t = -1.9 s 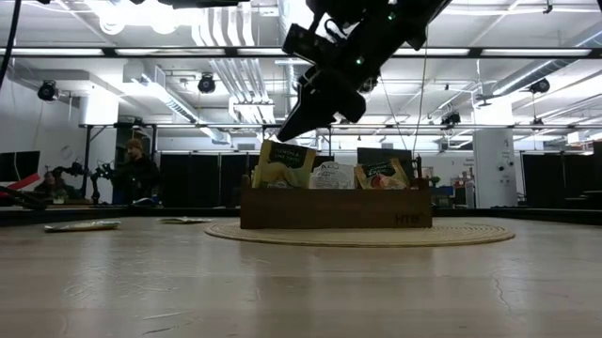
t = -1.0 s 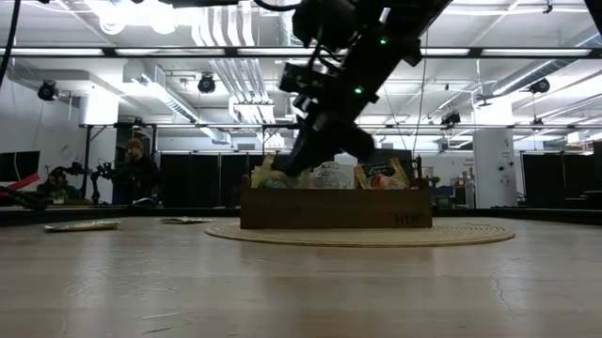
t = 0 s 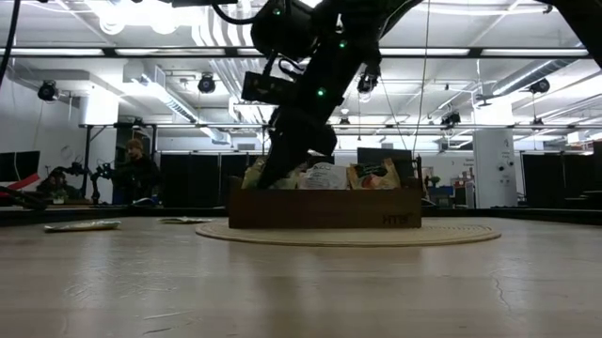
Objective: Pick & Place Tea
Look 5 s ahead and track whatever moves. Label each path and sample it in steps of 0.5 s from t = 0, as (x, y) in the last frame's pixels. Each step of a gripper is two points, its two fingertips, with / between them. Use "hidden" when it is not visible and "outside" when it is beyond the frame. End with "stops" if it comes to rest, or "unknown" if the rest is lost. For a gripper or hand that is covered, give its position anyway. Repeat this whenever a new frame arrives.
yellow tea packet: (270, 187) (273, 185) (270, 194) (276, 194) (281, 194) stops
wooden tea box: (325, 206) (327, 206) (325, 206) (332, 206) (338, 206) stops
round woven placemat: (348, 233) (350, 233) (349, 233) (356, 233) (362, 233) stops
robot's left gripper: outside outside outside outside outside (209, 2)/(222, 0) (206, 8)/(218, 7) (204, 9)/(216, 4) (256, 60)/(263, 50) (254, 124)/(259, 118) (209, 161)/(215, 160)
robot's right gripper: (263, 192)/(263, 191) (261, 178)/(261, 177) (262, 213)/(262, 212) (276, 180)/(276, 180) (303, 115)/(303, 115) (383, 13)/(382, 15) outside outside (463, 54)/(462, 55) (462, 93)/(460, 93) (457, 109)/(456, 108)

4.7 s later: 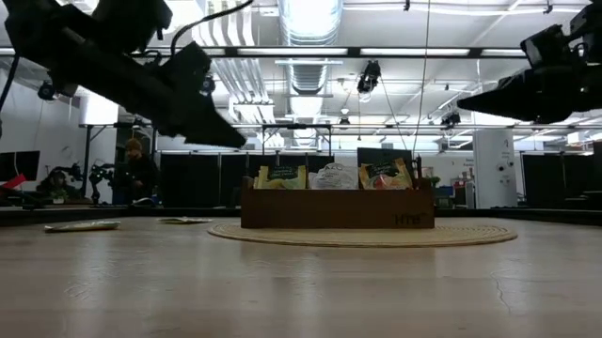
yellow tea packet: (83, 226) (83, 226) (83, 226) (83, 226) (83, 226) (83, 226) (93, 227) (105, 228) (112, 229) stops
robot's left gripper: (244, 139)/(250, 136) (193, 165)/(199, 161) (135, 194)/(146, 188) (116, 200)/(128, 196) (94, 202)/(106, 201) (76, 220)/(86, 225) (88, 234)/(92, 237) (105, 228)/(105, 228) (125, 195)/(125, 195) (154, 177)/(155, 177) (160, 175)/(182, 160)

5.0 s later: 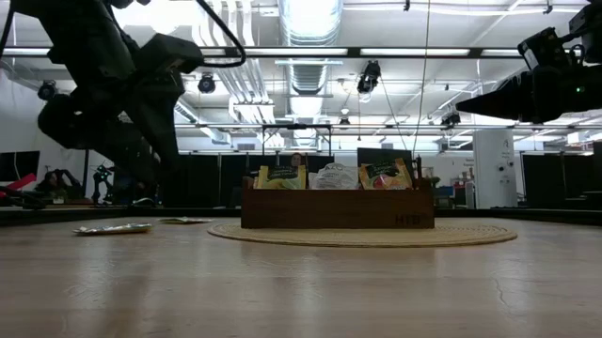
yellow tea packet: (113, 229) (113, 229) (113, 229) (112, 229) (111, 229) (110, 229) (110, 229) (127, 231) (166, 236) (190, 238) (190, 238)
robot's left gripper: (160, 175)/(182, 160) (85, 192)/(116, 187) (47, 223)/(84, 220) (65, 229)/(102, 222) (82, 222)/(117, 214) (72, 238)/(109, 231) (87, 246)/(89, 246) (123, 205)/(123, 205) (188, 121)/(188, 121) (216, 125)/(216, 125) (200, 163)/(206, 163)
robot's right gripper: (457, 109)/(456, 109) (457, 109)/(456, 109) (457, 109)/(456, 109) (457, 109)/(456, 110) (457, 109)/(456, 110) (457, 109)/(456, 110) (457, 110)/(456, 110) (457, 110)/(456, 110) (457, 110)/(456, 110) (456, 114)/(456, 114) (455, 124)/(454, 124)

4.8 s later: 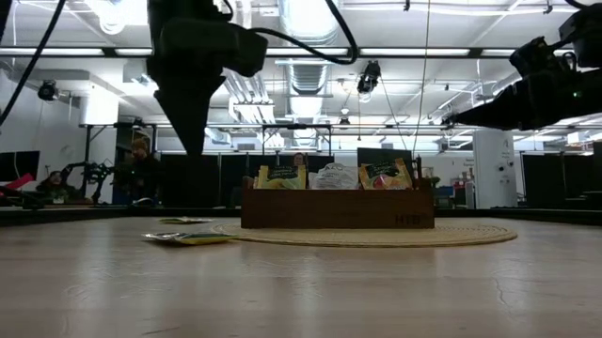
yellow tea packet: (190, 238) (191, 237) (194, 236) (183, 233) (277, 138) (289, 157) (281, 186) (285, 186) (286, 189) (284, 182) (286, 189)
robot's left gripper: (202, 151)/(204, 150) (197, 189)/(207, 194) (173, 273)/(184, 287) (182, 257)/(182, 257) (282, 129)/(282, 129) (295, 136)/(295, 136) (287, 164)/(287, 164) (294, 171)/(294, 171) (304, 144)/(299, 161) (313, 142)/(312, 146) (290, 189)/(290, 189)

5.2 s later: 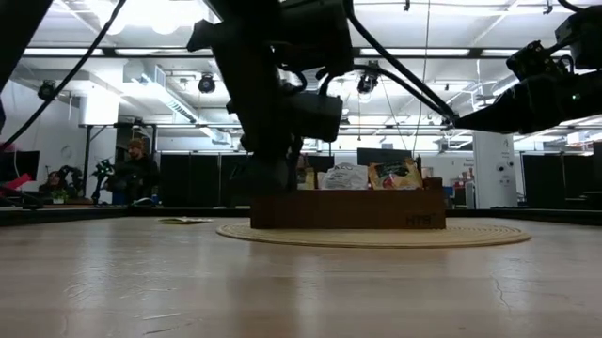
yellow tea packet: (287, 192) (303, 178) (301, 185) (292, 192) (305, 187) stops
yellow tea packet: (184, 221) (184, 221) (184, 221) (184, 221) (184, 221) (184, 221) (184, 221) (184, 221) (184, 221) (189, 211) (213, 165)
wooden tea box: (348, 207) (364, 207) (364, 207) (357, 207) (371, 207) stops
round woven placemat: (373, 234) (395, 237) (395, 237) (389, 238) (405, 238) stops
robot's left gripper: (293, 201)/(293, 201) (320, 148)/(320, 148) (292, 173)/(292, 173) (284, 192)/(284, 192) (303, 126)/(303, 126) (250, 100)/(250, 100) (190, 119)/(189, 122) (171, 162)/(160, 176) (186, 194)/(177, 205) (177, 230)/(171, 238) (180, 207)/(180, 207)

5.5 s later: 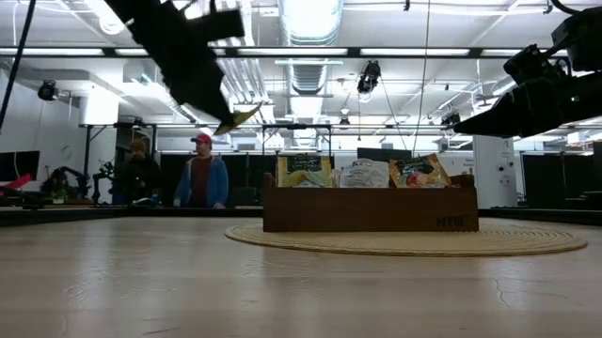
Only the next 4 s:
yellow tea packet: (305, 187) (305, 187) (305, 188) (307, 190) (309, 190) (312, 189) (317, 187) stops
yellow tea packet: (237, 119) (292, 129) (311, 168) (308, 187) (310, 189) (313, 188) (316, 185) stops
robot's left gripper: (236, 121)/(236, 121) (303, 124)/(303, 124) (315, 160)/(316, 161) (306, 185)/(307, 186) (307, 183)/(308, 184) (304, 172)/(315, 184) (316, 153)/(329, 163) (317, 157)/(321, 162) (324, 160)/(324, 160)

